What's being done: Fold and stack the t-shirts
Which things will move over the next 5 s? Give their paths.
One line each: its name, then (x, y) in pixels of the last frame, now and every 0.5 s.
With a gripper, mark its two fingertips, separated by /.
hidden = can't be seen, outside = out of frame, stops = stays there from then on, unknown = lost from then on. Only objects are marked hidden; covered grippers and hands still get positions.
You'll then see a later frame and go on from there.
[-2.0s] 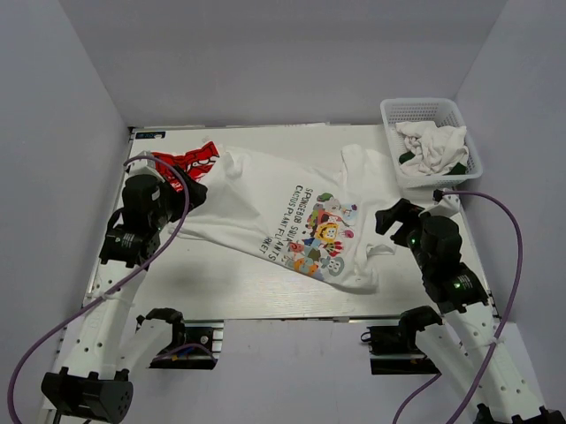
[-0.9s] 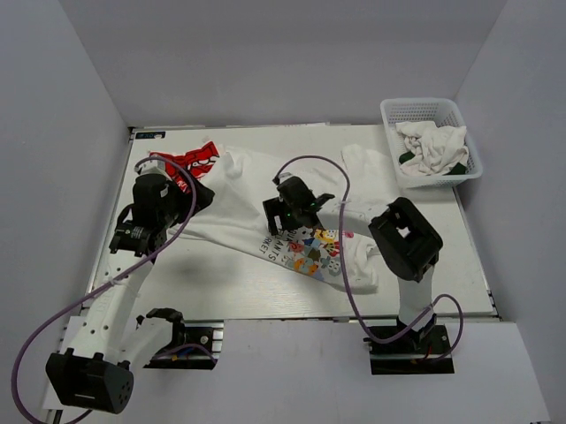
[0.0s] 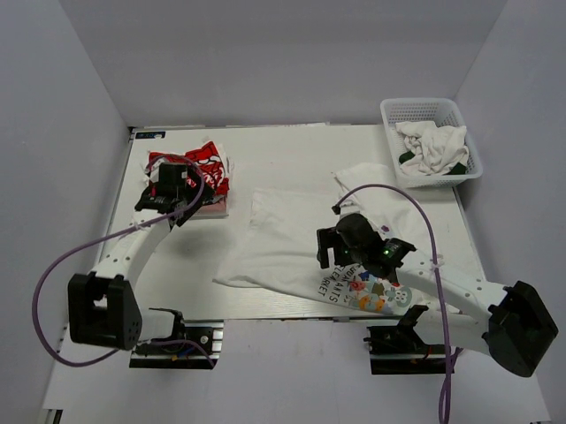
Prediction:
white SpongeBob t-shirt: (341, 248) (341, 248) (341, 248) (341, 248) (341, 248) (341, 248) (341, 248) (341, 248) (341, 248) (341, 248) (324, 237)
stack of folded shirts with red Coca-Cola print: (187, 179) (187, 179) (187, 174) (171, 158) (163, 144) (164, 138) stops
robot's left gripper: (191, 212)/(212, 193) (192, 206)/(208, 184) (194, 210)/(210, 191) (176, 193)/(192, 175) (162, 173)/(178, 159) (162, 167)/(177, 153) (168, 172)/(181, 156) (177, 173)/(193, 157) (225, 239)/(245, 228) (259, 236)/(282, 231) (247, 224)/(271, 217)
robot's right gripper: (318, 256)/(344, 250) (312, 256)/(337, 249) (309, 255)/(333, 248) (302, 249)/(327, 241) (301, 244)/(326, 237) (301, 244)/(326, 236) (301, 241)/(326, 234) (308, 226)/(334, 223) (362, 253)/(390, 262) (362, 264)/(390, 271) (327, 234)/(353, 236)

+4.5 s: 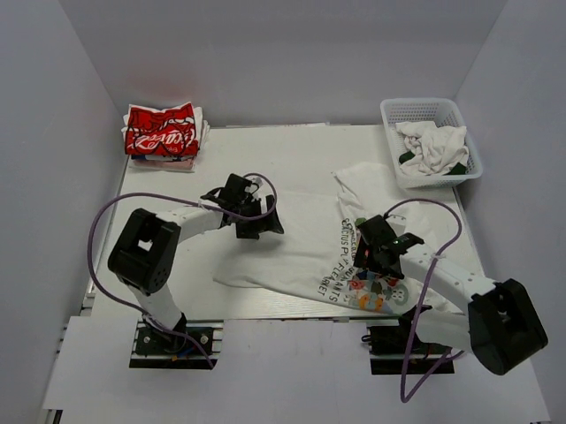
white SpongeBob t-shirt: (341, 248) (324, 237) (307, 226) (307, 225) (307, 225) (307, 225) (301, 209) (299, 189) (304, 205) (296, 235) (299, 248)
robot's left gripper: (259, 236)/(282, 231) (247, 224)/(271, 217) (218, 189)/(244, 181) (214, 188)/(237, 180) (224, 182)/(234, 179) (234, 188)/(234, 188) (219, 144)/(219, 144) (163, 115)/(163, 115) (79, 151)/(79, 151) (128, 97)/(128, 97) (194, 160)/(195, 160)
robot's right gripper: (362, 264)/(390, 271) (327, 234)/(353, 236) (333, 188)/(360, 191) (345, 157)/(370, 161) (346, 168)/(369, 171) (355, 172)/(355, 172) (366, 146)/(366, 146) (414, 113)/(414, 113) (515, 143)/(515, 143) (444, 82)/(444, 82) (341, 142)/(341, 142)

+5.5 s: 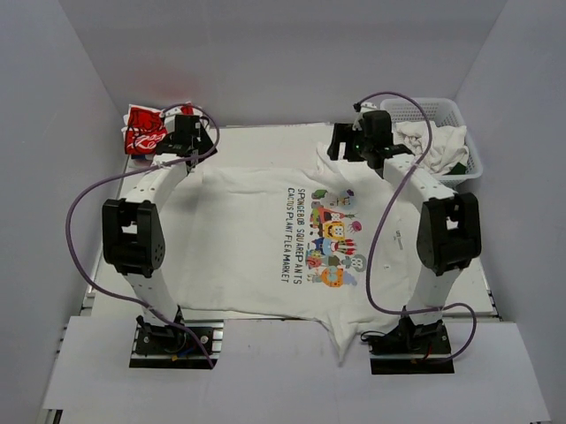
white SpongeBob t-shirt: (296, 245) (294, 241) (289, 233) (283, 226) (283, 226) (283, 226) (283, 226) (283, 226) (277, 226) (269, 225) (269, 225)
robot's left gripper: (183, 164)/(207, 151) (205, 193)/(229, 184) (201, 194)/(224, 184) (189, 185)/(210, 173) (191, 179)/(214, 166) (206, 219)/(227, 205) (209, 219)/(229, 206) (211, 219)/(231, 206) (211, 221)/(231, 208) (211, 231)/(231, 218) (214, 226)/(235, 215)
robot's right gripper: (329, 151)/(353, 151) (342, 175)/(367, 177) (334, 168)/(357, 170) (324, 151)/(345, 152) (350, 177)/(376, 182) (364, 238)/(389, 246) (370, 240)/(396, 249) (377, 248)/(377, 248) (344, 225)/(344, 225) (290, 234)/(315, 227) (317, 214)/(344, 214)

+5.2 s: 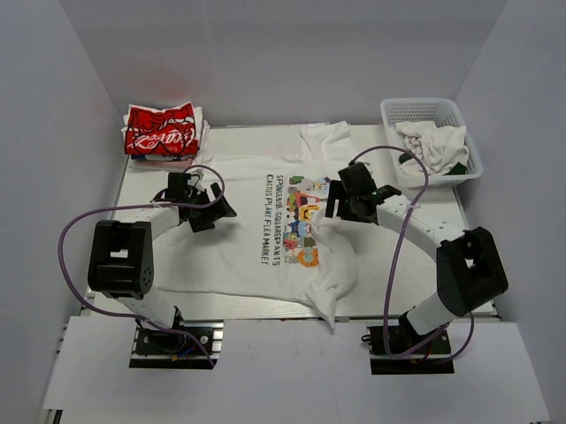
robot's left gripper: (215, 225)/(236, 214) (215, 224)/(235, 213) (211, 223)/(232, 212) (206, 220)/(227, 208) (206, 220)/(228, 208) (206, 220)/(228, 209) (210, 222)/(231, 210) (200, 221)/(222, 208) (198, 217)/(220, 204) (230, 191)/(247, 183) (238, 190)/(255, 183)
robot's right gripper: (329, 213)/(353, 217) (331, 217)/(341, 220) (360, 214)/(360, 214) (398, 229)/(402, 231) (359, 219)/(371, 222) (350, 217)/(350, 217) (381, 241)/(384, 243) (386, 245)/(412, 258) (368, 219)/(391, 229) (365, 190)/(365, 190) (347, 142)/(372, 143)

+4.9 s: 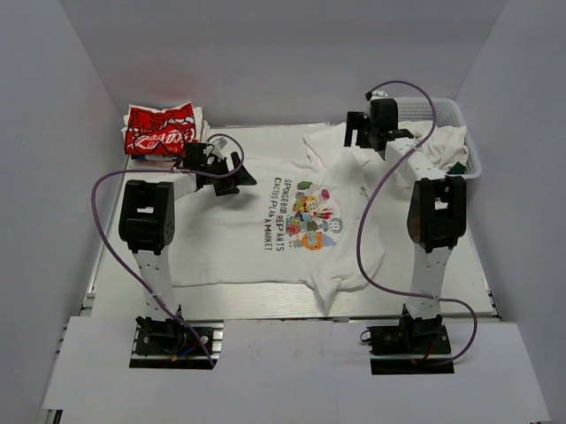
white SpongeBob t-shirt: (277, 219) (275, 219) (272, 219) (270, 219) (266, 220) (263, 221) stops
robot's left gripper: (238, 190)/(255, 183) (234, 190)/(252, 183) (229, 190)/(248, 183) (227, 192)/(247, 185) (226, 193)/(246, 187) (226, 193)/(246, 187) (226, 193)/(246, 187) (226, 193)/(246, 187) (226, 193)/(245, 187) (226, 194)/(245, 187) (231, 188)/(251, 182)
robot's right gripper: (347, 140)/(371, 140) (368, 183)/(391, 190) (362, 192)/(377, 198) (362, 199)/(362, 199) (315, 200)/(315, 200) (287, 217)/(310, 210) (302, 196)/(325, 193) (295, 199)/(313, 201) (282, 194)/(298, 195) (262, 216)/(282, 207) (295, 219)/(320, 209)

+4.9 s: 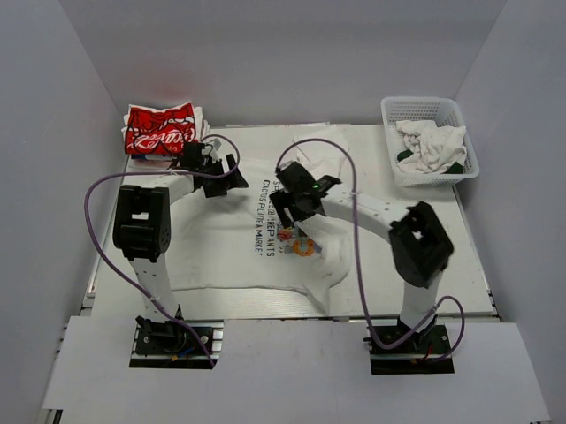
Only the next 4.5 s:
robot's left gripper: (228, 192)/(248, 186) (294, 169)/(313, 171) (311, 176)/(311, 176) (281, 155)/(281, 155) (270, 157)/(290, 151) (223, 159)/(247, 150) (207, 221)/(229, 208) stops
robot's right gripper: (287, 221)/(311, 210) (332, 239)/(357, 230) (343, 229)/(343, 229) (300, 239)/(300, 239) (261, 282)/(275, 258) (270, 194)/(296, 186) (263, 193)/(286, 190) (271, 194)/(277, 193) (273, 200)/(280, 199) (278, 195)/(290, 194)

